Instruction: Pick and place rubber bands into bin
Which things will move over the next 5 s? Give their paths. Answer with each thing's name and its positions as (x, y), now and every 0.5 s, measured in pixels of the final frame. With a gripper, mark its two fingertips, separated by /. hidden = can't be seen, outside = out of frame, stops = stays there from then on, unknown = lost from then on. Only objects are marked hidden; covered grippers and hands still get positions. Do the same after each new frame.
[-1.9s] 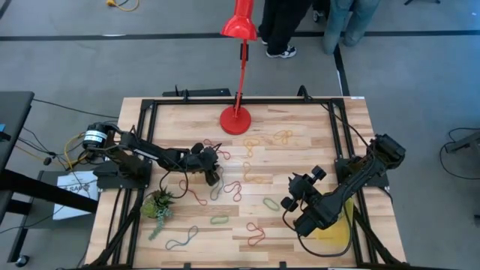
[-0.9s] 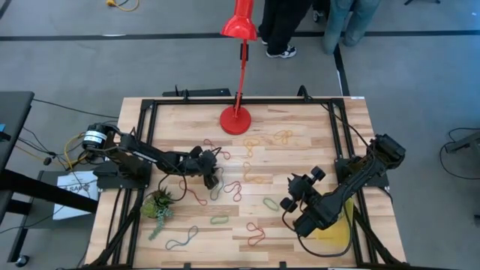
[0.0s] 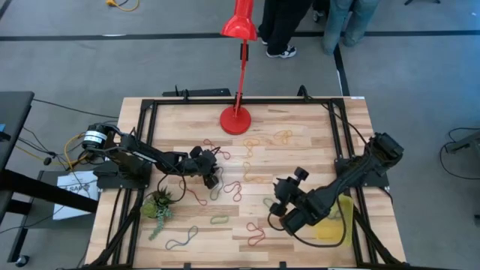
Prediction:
grey-blue rubber band: (217, 184) (217, 184) (218, 184) (221, 190) (226, 182) (227, 175) (227, 176) (227, 177) (227, 178) (233, 186) hidden
robot's left gripper: (217, 165)/(219, 168) (217, 165)/(219, 168) (220, 173)/(220, 173) (224, 177)/(224, 177) (229, 172)/(229, 172) (229, 169)/(229, 169) (229, 171)/(229, 171) (229, 171)/(229, 171) (229, 171)/(229, 171) (226, 166)/(226, 169) (225, 164)/(226, 169)
robot's right gripper: (274, 183)/(276, 179) (274, 182)/(277, 178) (272, 179)/(275, 176) (265, 176)/(268, 173) (261, 171)/(264, 168) (234, 176)/(236, 172) (232, 175)/(234, 168) (226, 179)/(227, 174) (227, 177)/(227, 177) (234, 178)/(234, 178) (265, 178)/(265, 178)

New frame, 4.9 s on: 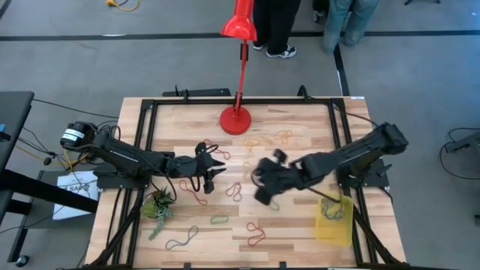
robot's right gripper: (256, 175)/(256, 175) (321, 196)/(321, 196) (351, 206)/(352, 205) (352, 204)/(356, 203) (351, 205)/(356, 203) (350, 207)/(355, 206) (345, 214)/(350, 211) (350, 217)/(354, 214) (350, 215)/(352, 213) (346, 214)/(349, 213) (345, 214)/(347, 212)

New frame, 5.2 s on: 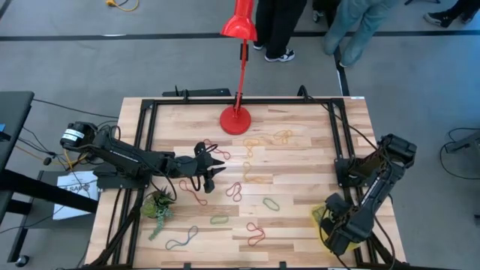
robot's left gripper: (225, 163)/(226, 167) (225, 163)/(226, 167) (224, 163)/(226, 167) (224, 163)/(226, 167) (223, 168)/(224, 172) (214, 193)/(213, 197) (196, 212)/(195, 216) (192, 217)/(192, 221) (196, 221)/(195, 226) (198, 226)/(197, 230) (195, 222)/(194, 226)
robot's right gripper: (343, 213)/(345, 211) (319, 214)/(319, 214) (316, 212)/(317, 210) (313, 216)/(316, 213) (314, 221)/(317, 218) (315, 214)/(317, 211) (323, 226)/(326, 223) (310, 211)/(312, 209) (281, 178)/(283, 175) (275, 160)/(278, 157) (271, 161)/(274, 158)

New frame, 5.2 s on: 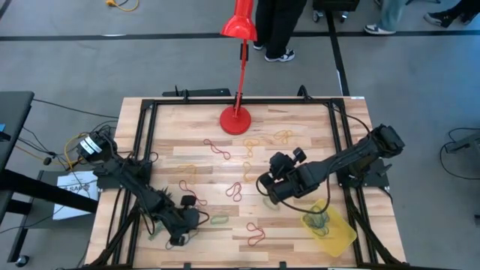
blue rubber band: (182, 238) (181, 238) hidden hidden (223, 188) (226, 187) (228, 186) (230, 185) (241, 180) hidden (330, 229)
robot's left gripper: (195, 221)/(194, 225) (195, 222)/(195, 223) (207, 202)/(207, 202) (212, 170)/(212, 170) (218, 174)/(218, 174) (224, 179)/(224, 179) (224, 177)/(224, 177) (224, 177)/(225, 177) (218, 172)/(220, 176) (193, 164)/(195, 169) (187, 169)/(189, 174)
robot's right gripper: (271, 160)/(274, 158) (270, 167)/(272, 164) (268, 159)/(270, 156) (243, 167)/(244, 164) (226, 183)/(227, 179) (226, 183)/(226, 179) (225, 183)/(226, 179) (227, 180)/(227, 179) (238, 170)/(238, 170) (290, 184)/(290, 184) (324, 215)/(324, 215)

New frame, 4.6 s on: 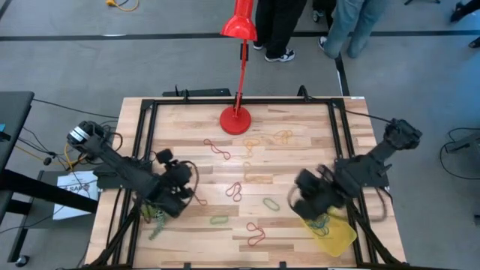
robot's left gripper: (188, 161)/(191, 166) (187, 170)/(189, 174) (188, 166)/(191, 170) (180, 155)/(182, 159) (164, 129)/(167, 134) (176, 135)/(179, 140) (209, 142)/(210, 147) (221, 144)/(222, 149) (223, 147)/(224, 152) (221, 148)/(221, 153) (221, 152)/(221, 155)
robot's right gripper: (300, 191)/(300, 191) (332, 221)/(332, 221) (334, 230)/(335, 229) (323, 231)/(326, 228) (295, 202)/(296, 198) (299, 162)/(302, 158) (292, 151)/(294, 147) (270, 167)/(269, 164) (266, 168)/(266, 165) (250, 161)/(250, 158) (245, 164)/(245, 161)

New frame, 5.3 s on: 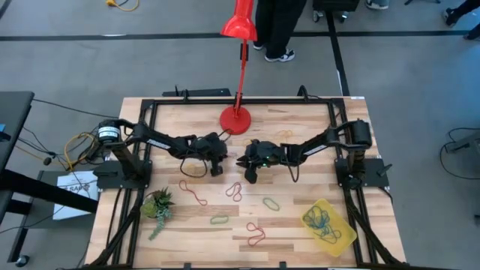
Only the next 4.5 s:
red rubber band: (223, 157) (230, 164) (232, 166) (233, 166) (239, 168) (265, 185) (292, 202) (316, 217) (321, 221) hidden
robot's left gripper: (227, 157)/(227, 157) (235, 164)/(235, 164) (234, 165)/(234, 165) (231, 165)/(231, 165) (229, 158)/(230, 161) (222, 150)/(224, 156) (218, 151)/(221, 157) (218, 152)/(220, 158) (218, 152)/(220, 158) (227, 167)/(228, 173)
robot's right gripper: (236, 164)/(237, 161) (234, 165)/(234, 162) (235, 166)/(235, 163) (235, 166)/(235, 165) (235, 163)/(235, 162) (244, 158)/(244, 158) (305, 192)/(305, 192) (336, 230)/(336, 230) (340, 237)/(343, 235) (296, 202)/(298, 199)

